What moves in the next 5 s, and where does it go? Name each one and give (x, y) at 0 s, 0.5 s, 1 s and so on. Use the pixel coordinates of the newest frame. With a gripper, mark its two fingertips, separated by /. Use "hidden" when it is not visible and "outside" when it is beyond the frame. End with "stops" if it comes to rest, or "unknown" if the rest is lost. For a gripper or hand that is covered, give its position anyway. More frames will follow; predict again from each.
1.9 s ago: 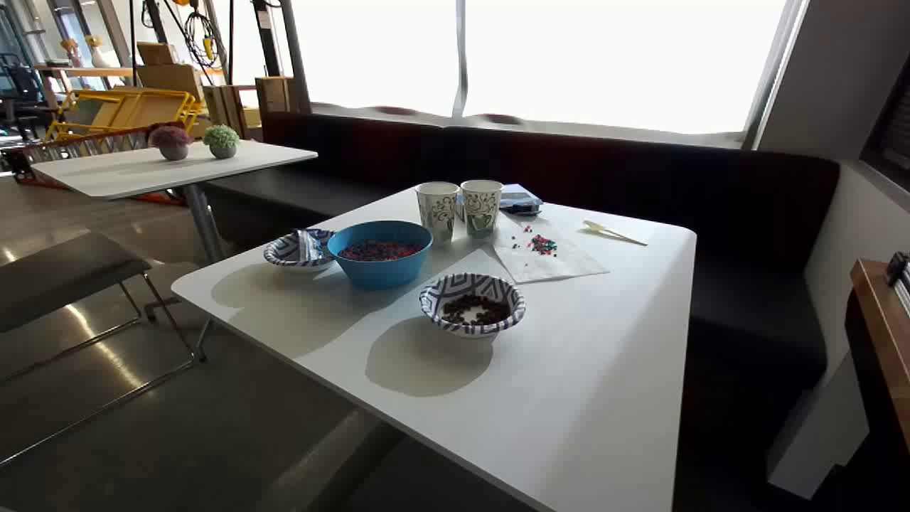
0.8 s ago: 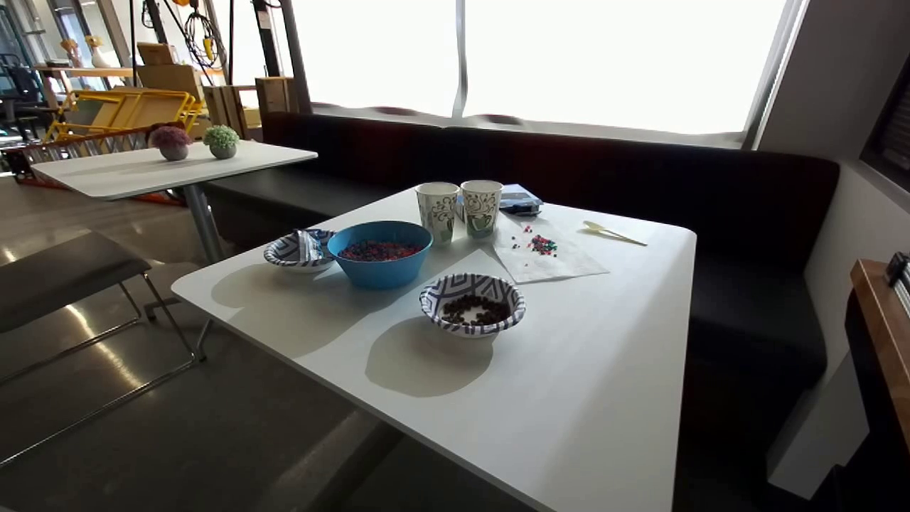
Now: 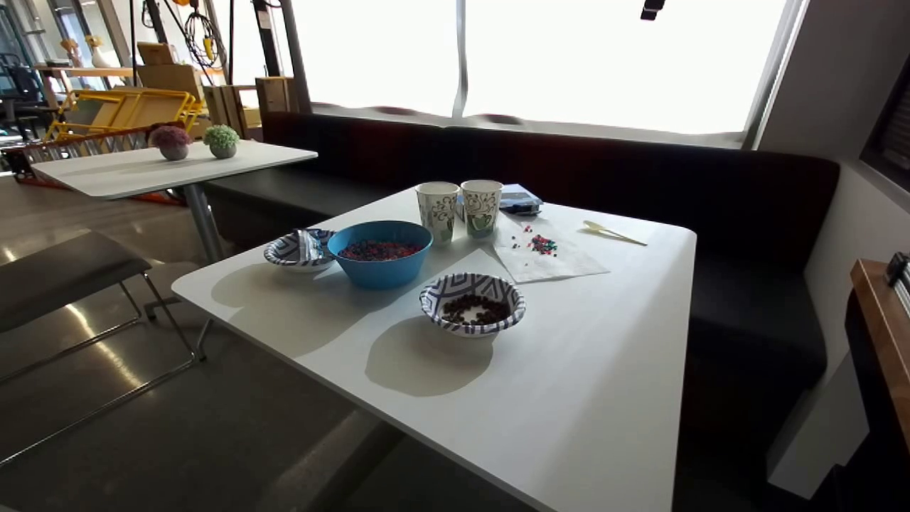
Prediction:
gripper: (647, 20)/(654, 11) (614, 108)/(637, 115) (588, 172)/(610, 189) (581, 183)/(602, 202) (571, 192)/(594, 212) (565, 214)/(588, 241) (553, 233)/(575, 266) (551, 253)/(575, 288) (553, 259)/(572, 290) (550, 256)/(570, 289) (548, 266)/(563, 292)

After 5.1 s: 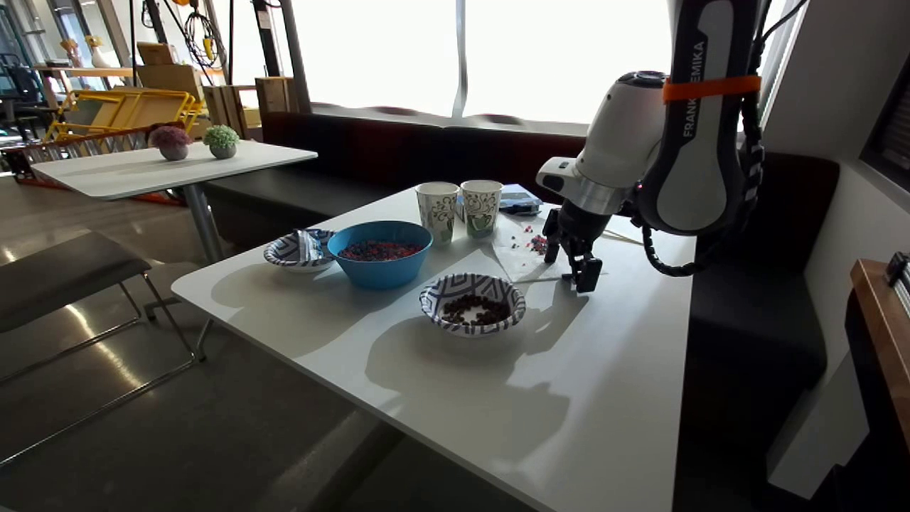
pile of colorful candies: (540, 245) (538, 247) (540, 250) (546, 253) (552, 256) (556, 259) hidden hidden hidden hidden hidden
gripper: (546, 266)/(561, 291) (540, 269)/(551, 286) (543, 270)/(552, 281) (551, 265)/(558, 273) (559, 263)/(563, 266) (564, 260)/(568, 264) (565, 265)/(570, 269) (571, 251)/(575, 253) (584, 233)/(584, 233) (579, 235)/(580, 235) (576, 237)/(577, 237)

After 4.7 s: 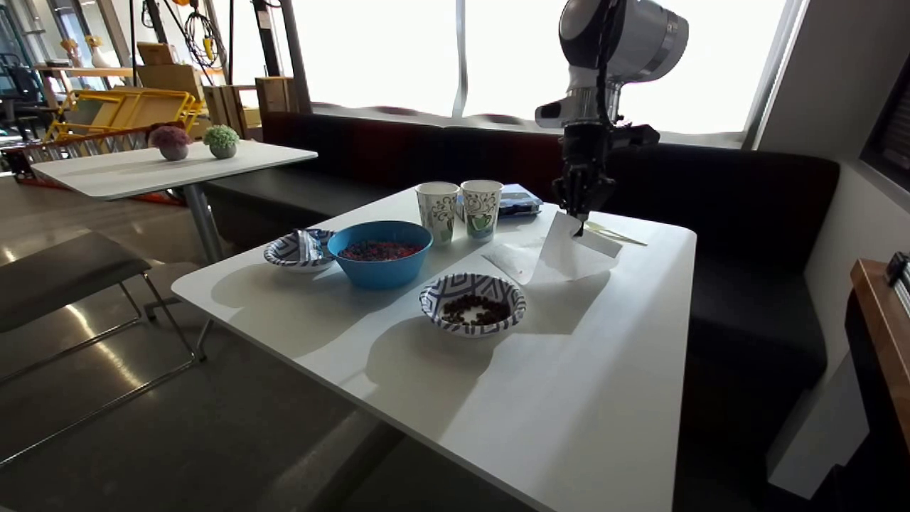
gripper: (576, 238)/(576, 238) (573, 233)/(574, 233) (564, 240)/(565, 240) (554, 240)/(555, 240) (548, 240)/(549, 240) (544, 243)/(545, 243) (536, 238)/(537, 238) (533, 240)/(534, 240) (527, 240)/(537, 242) (519, 235)/(544, 241) (515, 234)/(539, 240)

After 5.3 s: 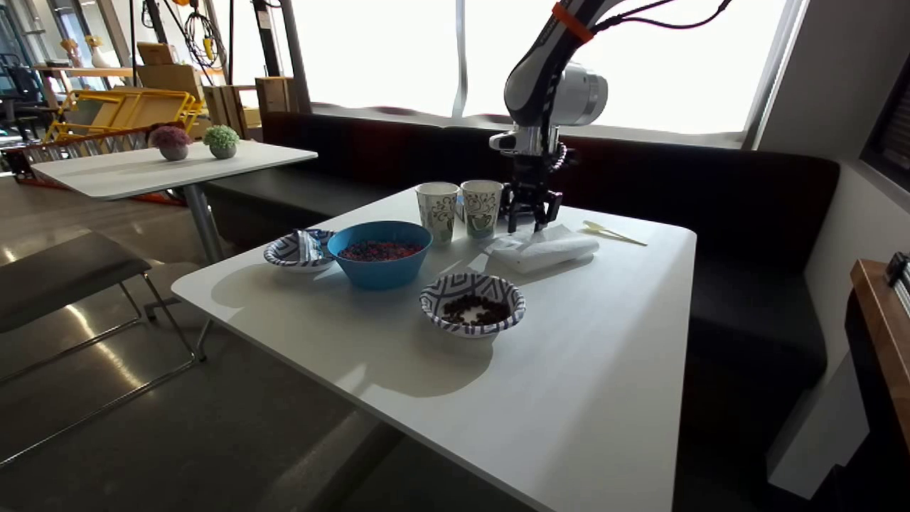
white paper towel: (542, 249) (542, 249) (542, 245) (543, 242) (545, 241) (553, 247) (570, 267) stops
gripper: (513, 234)/(537, 240) (511, 233)/(535, 240) (505, 224)/(532, 231) (502, 216)/(527, 225) (496, 195)/(522, 206) (524, 202)/(552, 204) (546, 219)/(576, 219) (541, 214)/(573, 215) (513, 197)/(549, 205) (494, 179)/(531, 191) (499, 189)/(521, 197)

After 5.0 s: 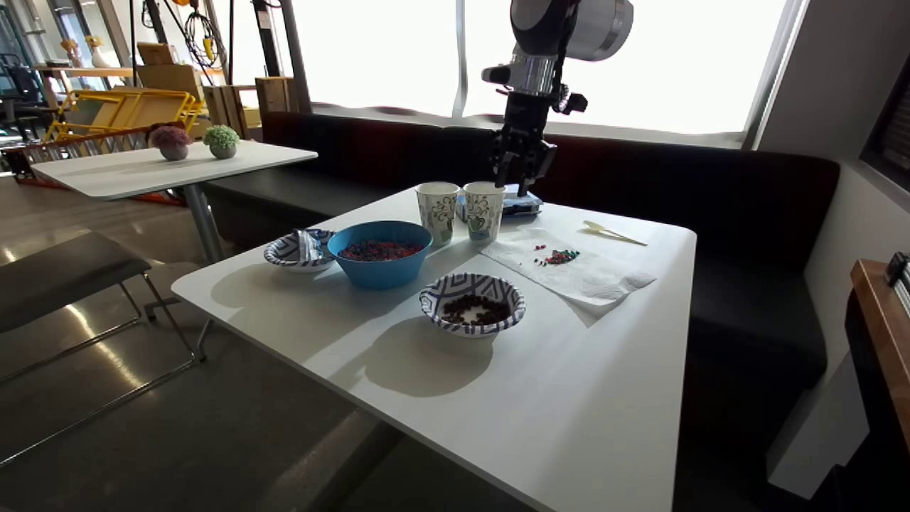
leaf-patterned paper cup: (483, 210) (483, 210) (481, 209) (473, 202) (466, 201) stops
gripper: (499, 189)/(521, 197) (495, 195)/(515, 203) (496, 203)/(506, 207) (488, 194)/(489, 194) (481, 196)/(483, 196) (481, 198)/(489, 201) (464, 179)/(491, 190) (499, 183)/(529, 198) (533, 215)/(573, 228) (534, 210)/(574, 228) (554, 212)/(593, 238)

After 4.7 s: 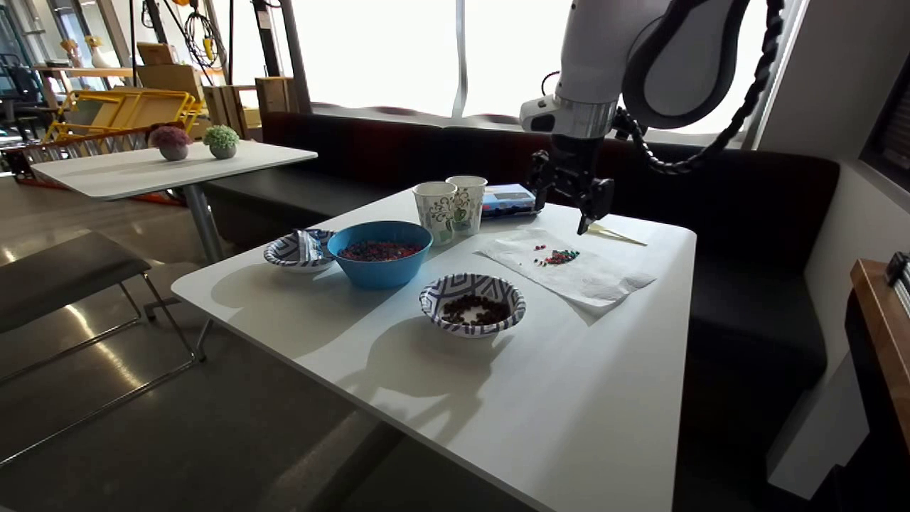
gripper: (538, 212)/(579, 233) (564, 216)/(603, 244) (595, 257)/(637, 291) (603, 267)/(643, 302) (589, 266)/(627, 301) (579, 275)/(615, 309) (573, 273)/(607, 305) (575, 272)/(605, 300) (590, 269)/(623, 294) (597, 269)/(631, 292) (588, 267)/(625, 294)

